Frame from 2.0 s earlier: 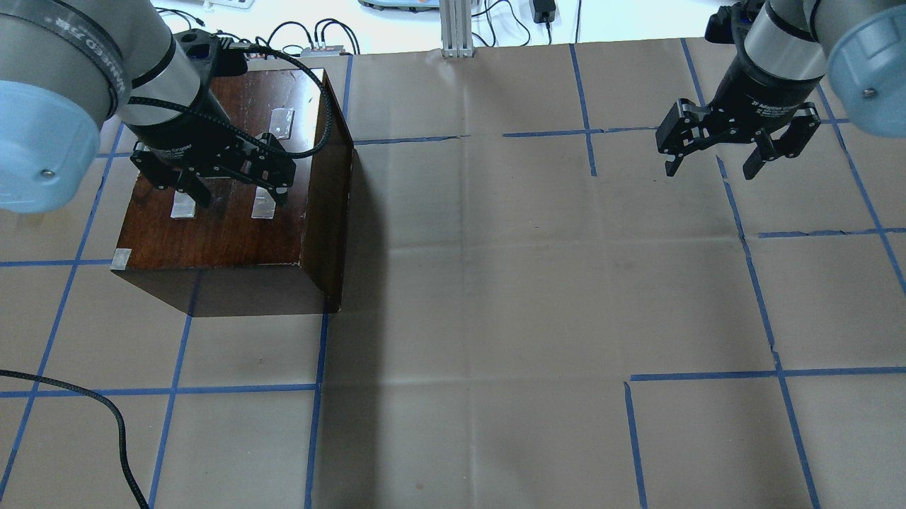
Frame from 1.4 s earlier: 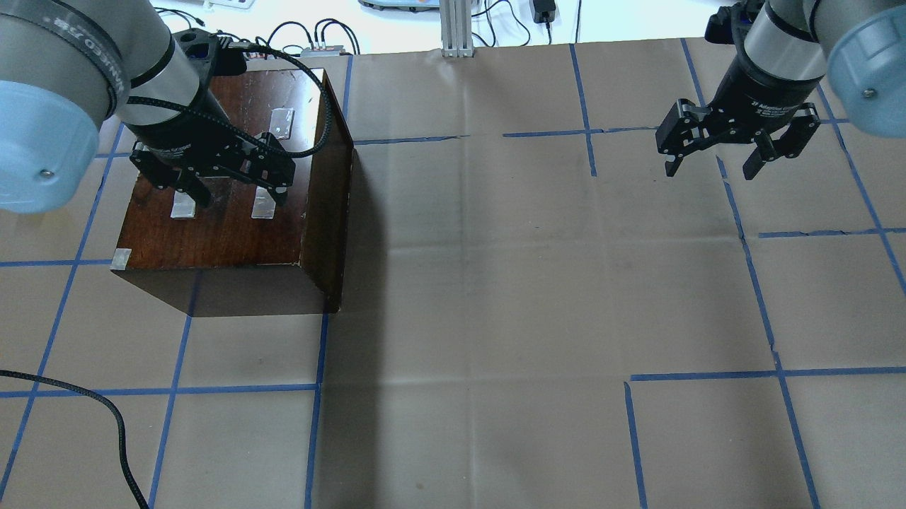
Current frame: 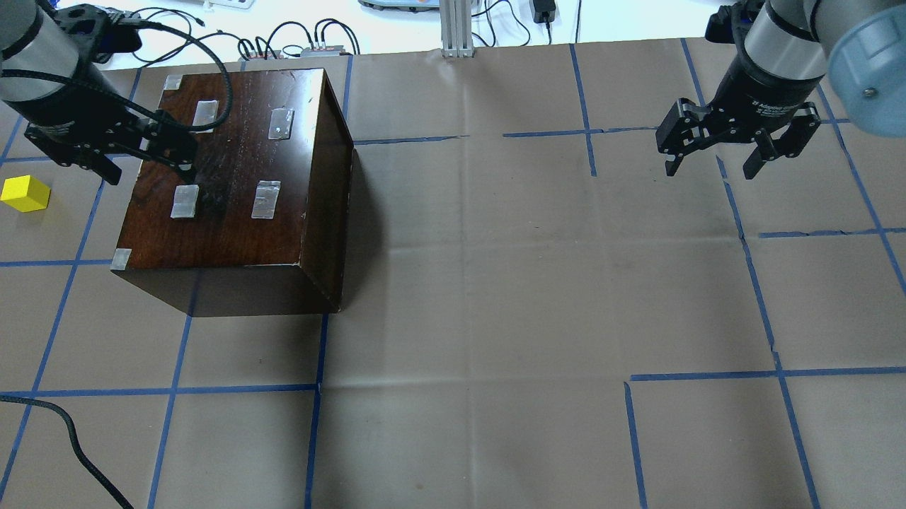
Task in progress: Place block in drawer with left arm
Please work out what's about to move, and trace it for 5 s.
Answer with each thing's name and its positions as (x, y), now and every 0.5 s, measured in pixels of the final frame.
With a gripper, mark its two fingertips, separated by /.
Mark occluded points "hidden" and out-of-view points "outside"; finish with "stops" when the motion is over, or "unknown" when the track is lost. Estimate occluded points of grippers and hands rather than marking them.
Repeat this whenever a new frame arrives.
robot's left gripper: (123, 180)/(192, 179) (35, 181)/(100, 181) (11, 183)/(72, 184) (44, 186)/(96, 184) (64, 190)/(113, 187) (79, 192)/(125, 188) (89, 188)/(133, 183) (94, 188)/(138, 182) (104, 195)/(146, 189) stops

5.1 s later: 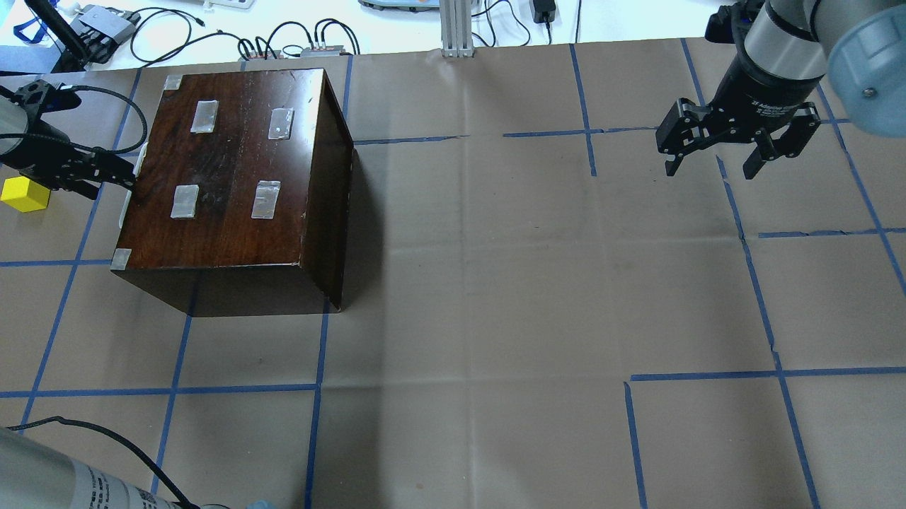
wooden drawer: (202, 192) (192, 192) (182, 192) (172, 192) (161, 192) (152, 192) (144, 192) stops
robot's left gripper: (99, 194)/(142, 189) (88, 197)/(130, 191) (76, 201)/(120, 195) (59, 206)/(106, 200) (46, 206)/(93, 199) (35, 208)/(82, 201) (26, 208)/(74, 201) (15, 201)/(65, 195) outside/(47, 196) outside outside

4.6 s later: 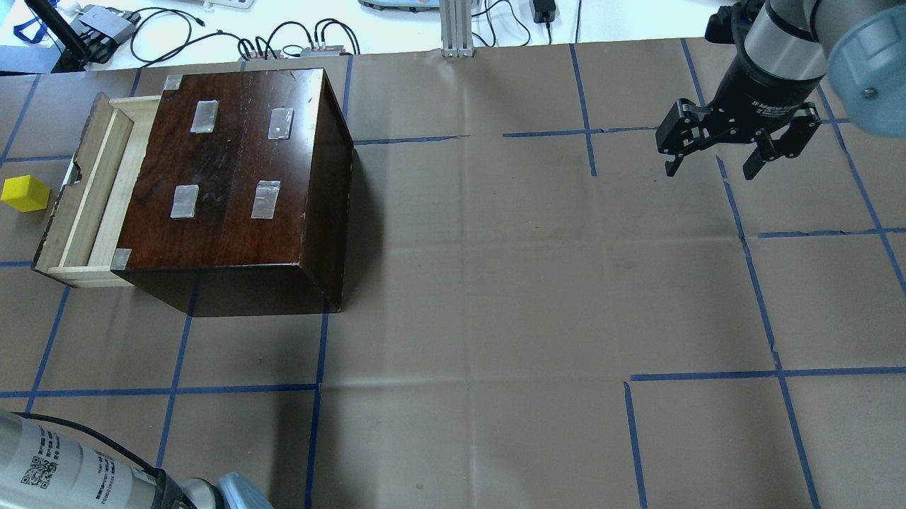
yellow block: (25, 194) (25, 194) (25, 194) (25, 194) (25, 194) (25, 194) (22, 194) (13, 192) hidden hidden (27, 143)
robot's left gripper: outside outside outside outside/(22, 169) outside/(31, 173) (1, 186)/(41, 180) (6, 196)/(40, 191) outside/(25, 191) outside outside (6, 146)/(39, 139)

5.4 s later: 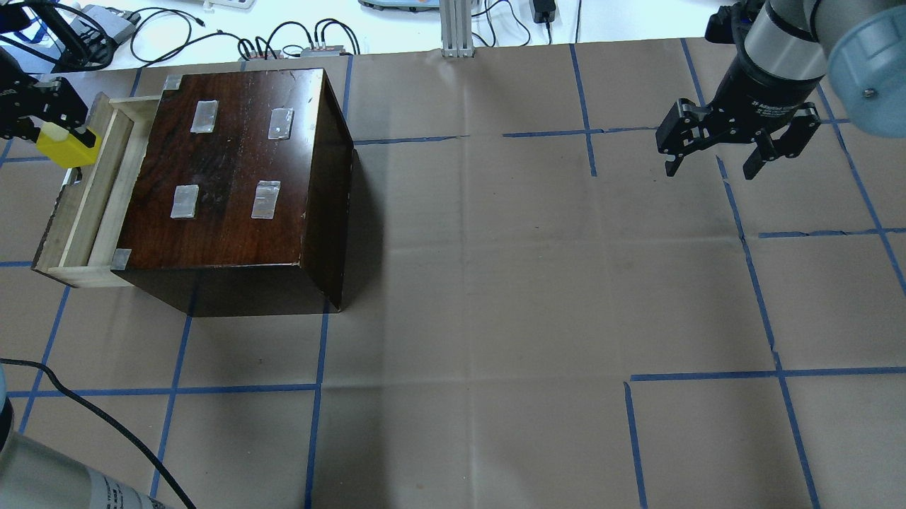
yellow block: (68, 146) (98, 160) (110, 173) (120, 185) stops
robot's left gripper: (57, 150)/(89, 143) (91, 164)/(121, 158) (99, 167)/(129, 161) (80, 162)/(131, 152) (57, 148)/(112, 139) (38, 146)/(97, 136) (28, 139)/(90, 127) (97, 127)/(164, 111) (192, 131)/(261, 115) (220, 158)/(288, 143) (231, 165)/(300, 153)

